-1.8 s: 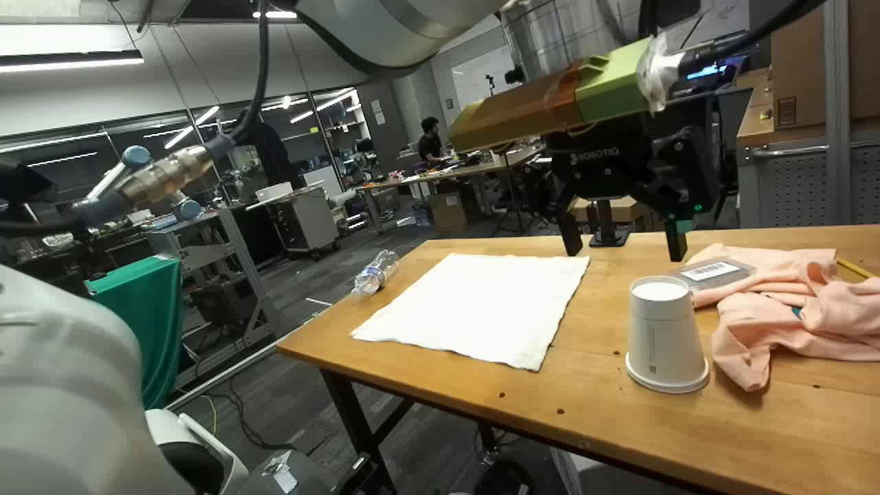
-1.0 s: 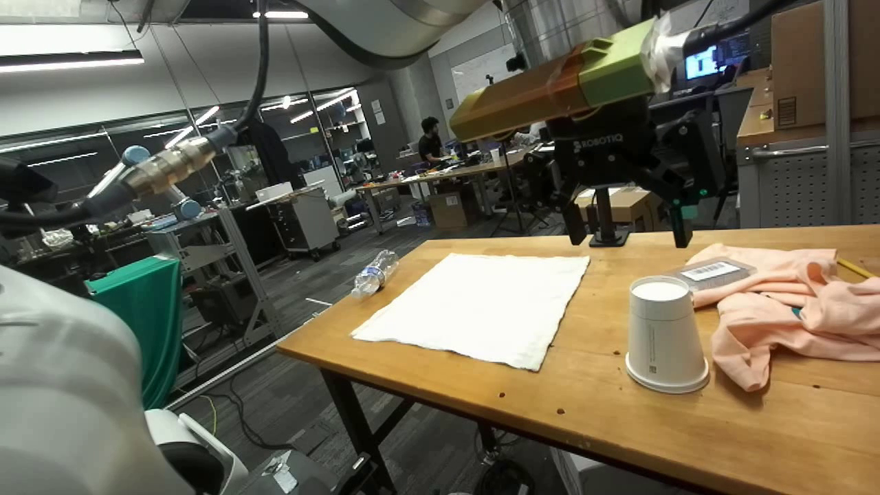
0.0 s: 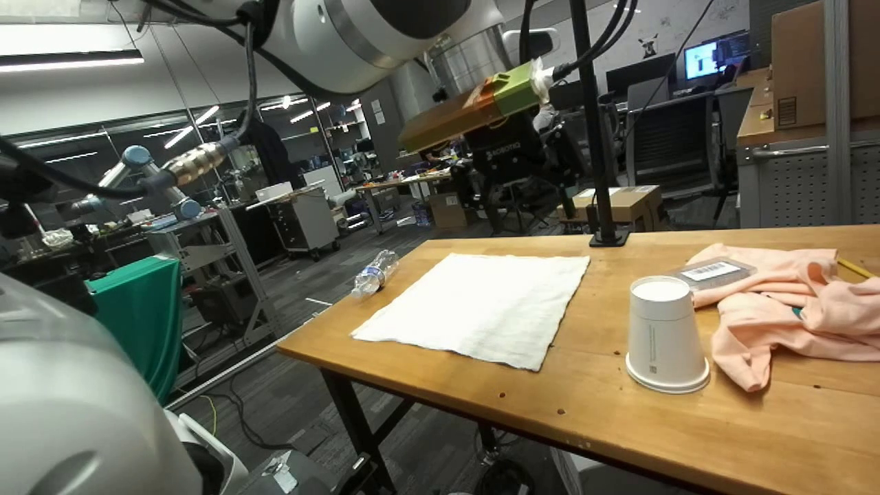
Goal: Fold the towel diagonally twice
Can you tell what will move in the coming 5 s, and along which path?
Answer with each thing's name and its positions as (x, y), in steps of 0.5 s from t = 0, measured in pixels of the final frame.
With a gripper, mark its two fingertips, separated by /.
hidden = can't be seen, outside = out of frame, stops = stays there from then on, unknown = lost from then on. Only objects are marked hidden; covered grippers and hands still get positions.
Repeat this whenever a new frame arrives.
gripper: (573, 216)/(506, 231) (577, 203)/(515, 222) (581, 241)/(521, 254) (583, 267)/(524, 275) (574, 304)/(518, 308) (543, 348)/(492, 348) (537, 355)/(489, 354) (518, 359)/(498, 359) (513, 371)/(511, 371) (504, 348)/(501, 350) (481, 297)/(478, 298)

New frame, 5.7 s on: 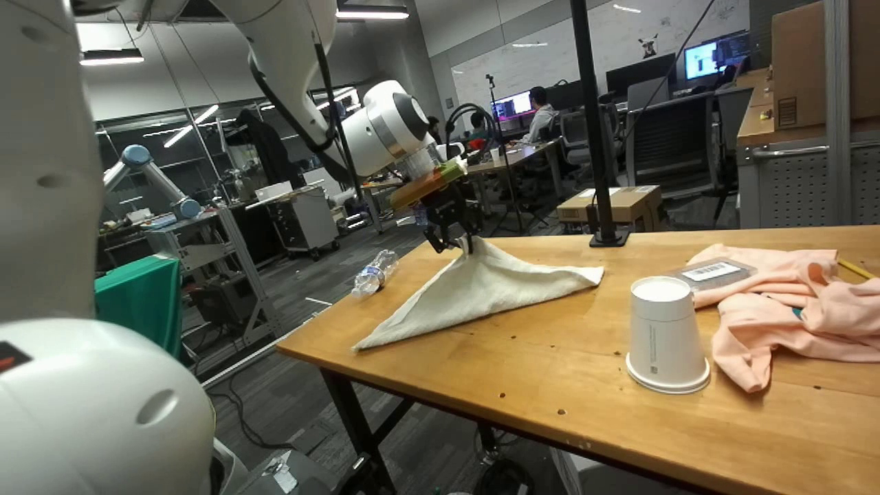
gripper: (474, 254)/(472, 255) (455, 242)/(453, 243) (440, 248)/(433, 251) (446, 240)/(420, 251) (469, 248)/(435, 260) (503, 259)/(466, 271) (534, 245)/(496, 255) (553, 230)/(515, 241) (569, 242)/(531, 251) (574, 253)/(537, 261) (578, 268)/(543, 275)

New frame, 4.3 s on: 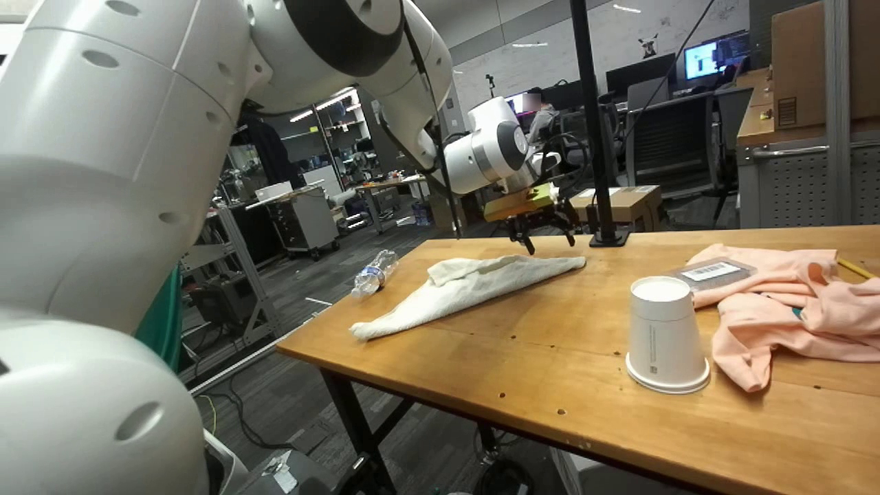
white towel: (462, 287) (464, 289) (466, 289) (464, 288) (457, 288) (446, 291) (432, 293) (419, 295) stops
gripper: (571, 244)/(534, 253) (578, 268)/(541, 274) (572, 272)/(551, 276) (558, 271)/(557, 271) (537, 249)/(536, 249) (494, 241)/(493, 242) (430, 245)/(429, 246) (406, 247)/(405, 248) (422, 258)/(421, 259) (429, 266)/(427, 267) (413, 283)/(412, 284)

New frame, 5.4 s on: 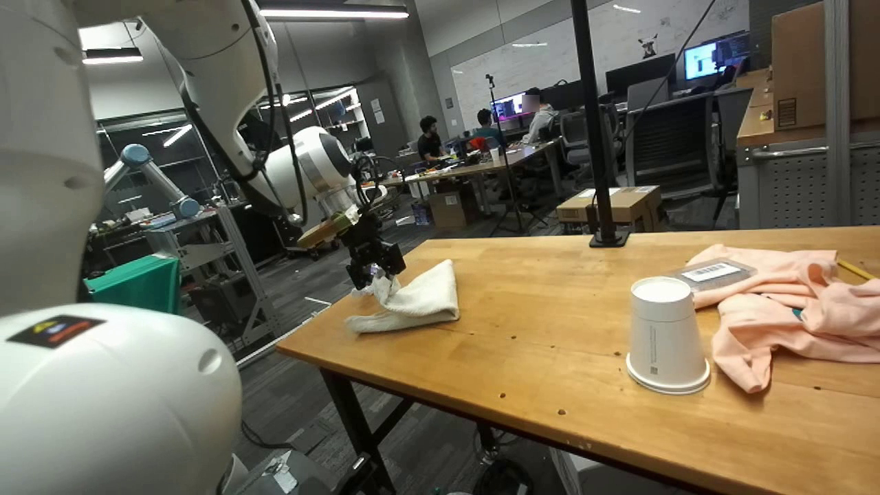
gripper: (392, 293)/(391, 293) (393, 298)/(392, 299) (402, 304)/(390, 309) (407, 299)/(376, 309) (398, 285)/(364, 293) (389, 285)/(354, 290) (381, 303)/(344, 305) (371, 311)/(332, 314) (382, 300)/(343, 312) (391, 290)/(353, 304) (393, 297)/(356, 310)

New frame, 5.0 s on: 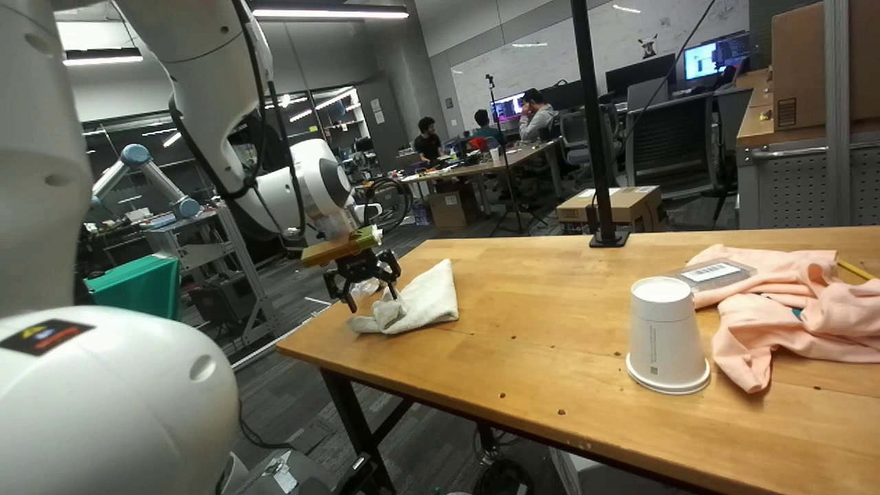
gripper: (393, 297)/(356, 310) (382, 298)/(344, 310) (371, 307)/(332, 314) (366, 309)/(325, 314) (381, 298)/(341, 312) (386, 297)/(347, 315) (388, 305)/(350, 323) (386, 315)/(346, 331) (381, 317)/(341, 334) (370, 314)/(329, 332) (367, 317)/(325, 334)

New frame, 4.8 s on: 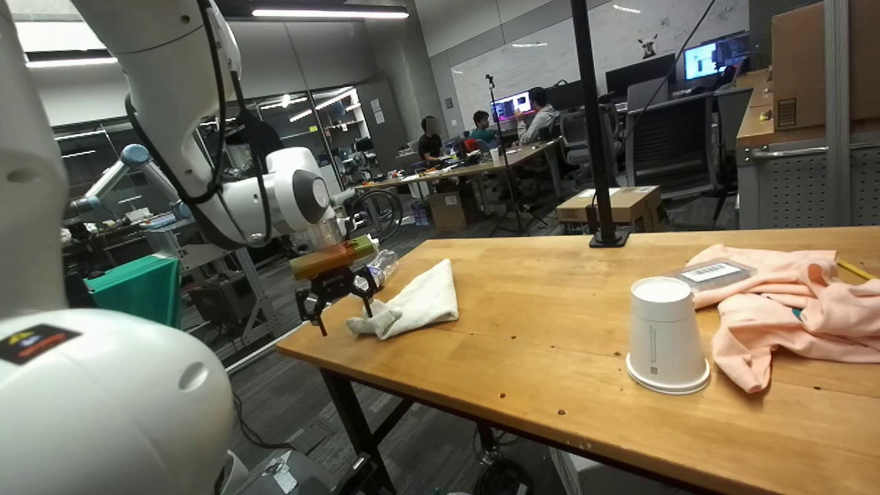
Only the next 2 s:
gripper: (368, 315)/(326, 333) (368, 316)/(326, 332) (389, 300)/(346, 315) (455, 267)/(407, 280) (454, 268)/(406, 281)

